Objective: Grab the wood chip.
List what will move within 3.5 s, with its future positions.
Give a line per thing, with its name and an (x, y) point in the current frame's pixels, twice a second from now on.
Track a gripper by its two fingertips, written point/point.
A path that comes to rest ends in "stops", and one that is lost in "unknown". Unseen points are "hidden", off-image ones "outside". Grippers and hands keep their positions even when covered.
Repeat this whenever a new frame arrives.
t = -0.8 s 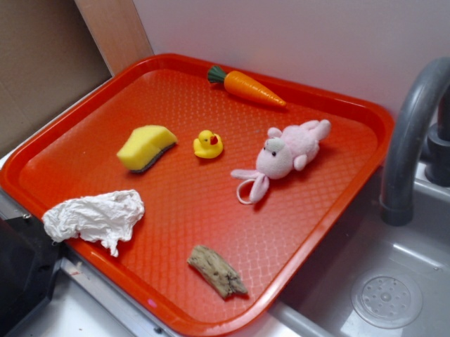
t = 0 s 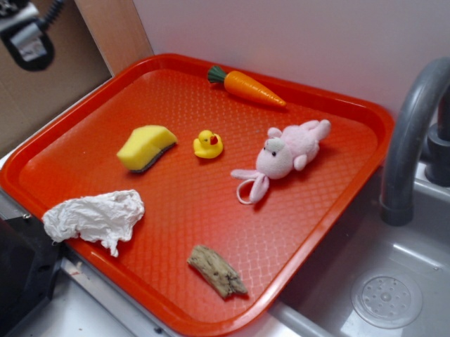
brown wood chip: (217, 271) (217, 271) (217, 271) (218, 270) (220, 269) (223, 266) (193, 204) (134, 94)
robot's right gripper: (42, 28)/(53, 58) (134, 90)/(105, 147) (179, 177)/(120, 228) (218, 225)/(161, 272) (235, 250)/(185, 295) (235, 259)/(207, 287) (206, 218)/(190, 250) (119, 89)/(121, 110)

